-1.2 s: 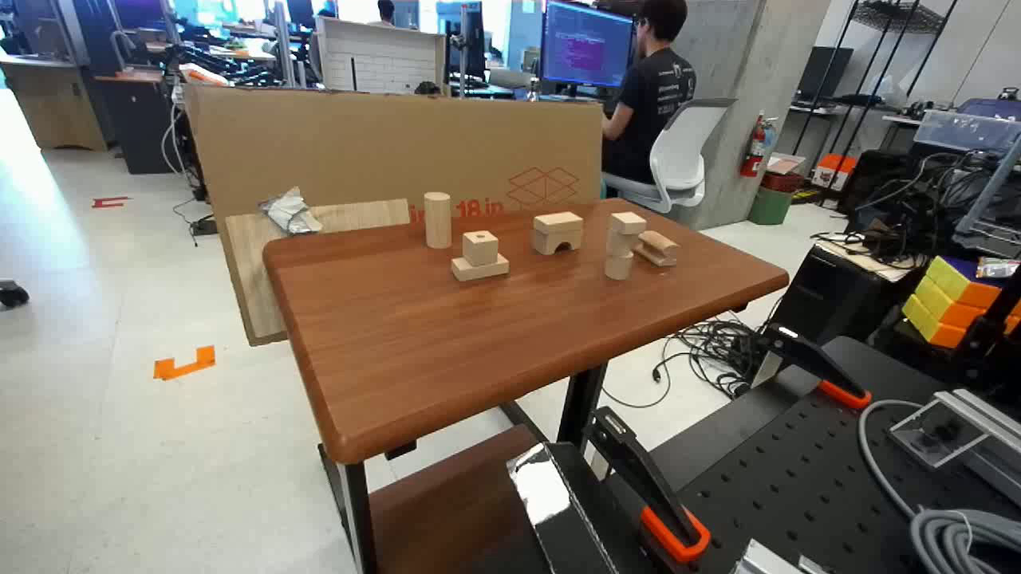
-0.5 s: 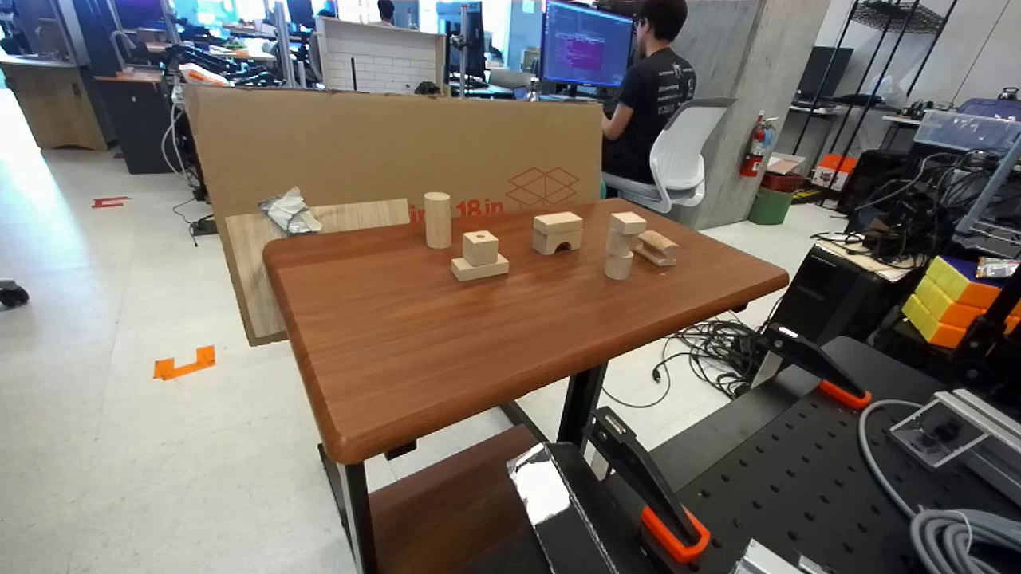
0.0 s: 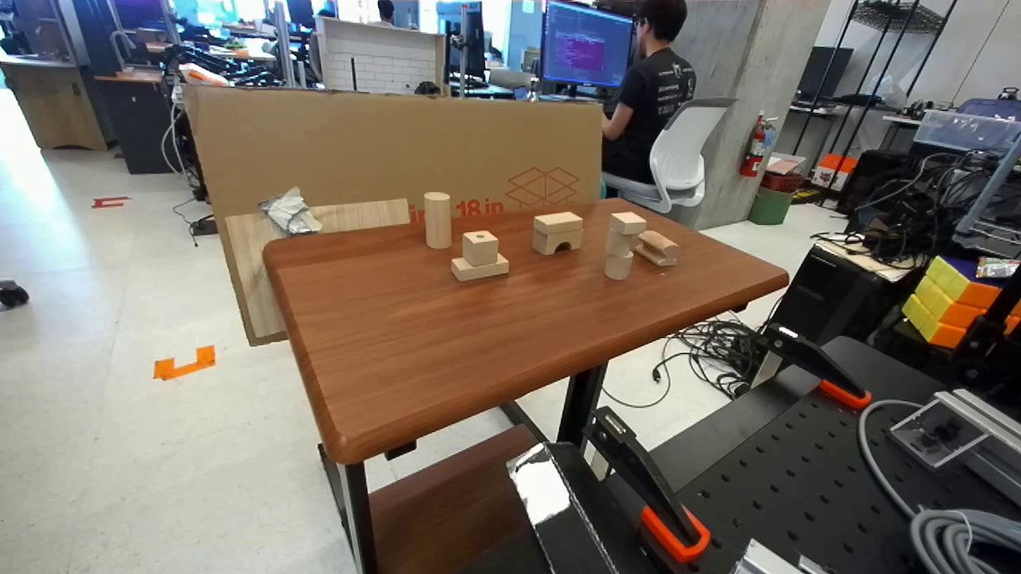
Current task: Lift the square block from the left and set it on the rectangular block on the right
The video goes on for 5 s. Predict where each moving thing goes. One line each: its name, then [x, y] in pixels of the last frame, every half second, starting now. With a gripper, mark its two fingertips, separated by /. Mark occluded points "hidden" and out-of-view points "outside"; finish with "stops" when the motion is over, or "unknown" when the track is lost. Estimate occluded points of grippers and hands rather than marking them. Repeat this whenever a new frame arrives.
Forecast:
wooden cube with hole: [480, 247] [480, 247] [480, 247] [480, 247] [480, 247] [480, 247] [481, 244] [489, 222] [501, 205] [526, 202] [550, 199]
gripper: outside [620, 72]/[517, 63] [572, 169]/[485, 178] [562, 206]/[487, 216] [547, 226]/[476, 236] [525, 236]/[454, 248] [506, 252]/[469, 260] [497, 249]/[473, 254] [519, 205]/[495, 208] [561, 203]/[539, 205] [567, 204]/[545, 206]

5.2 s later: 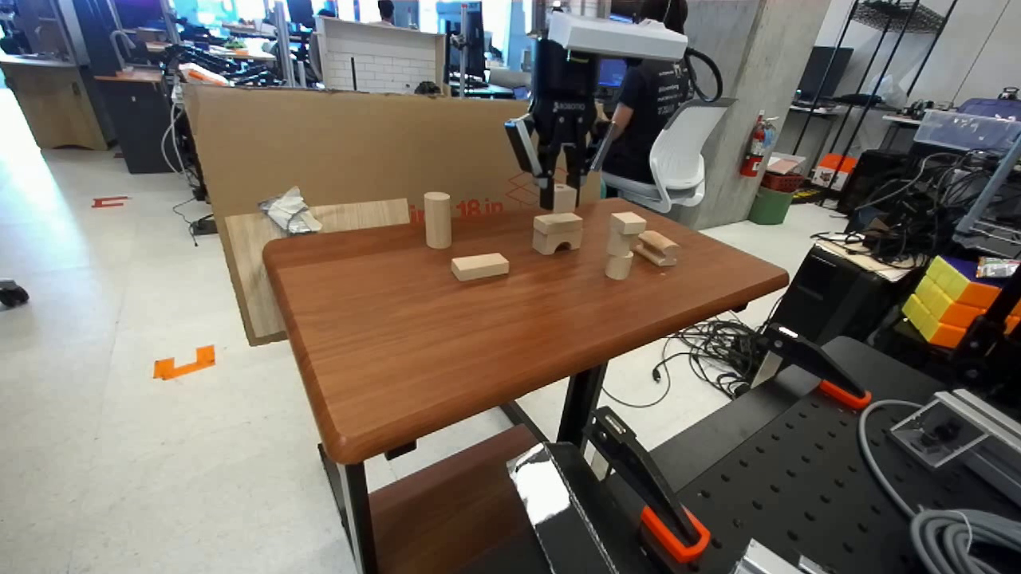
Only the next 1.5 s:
gripper: [571, 207]/[550, 210] [581, 213]/[560, 216] [586, 214]/[558, 219] [597, 189]/[542, 196]

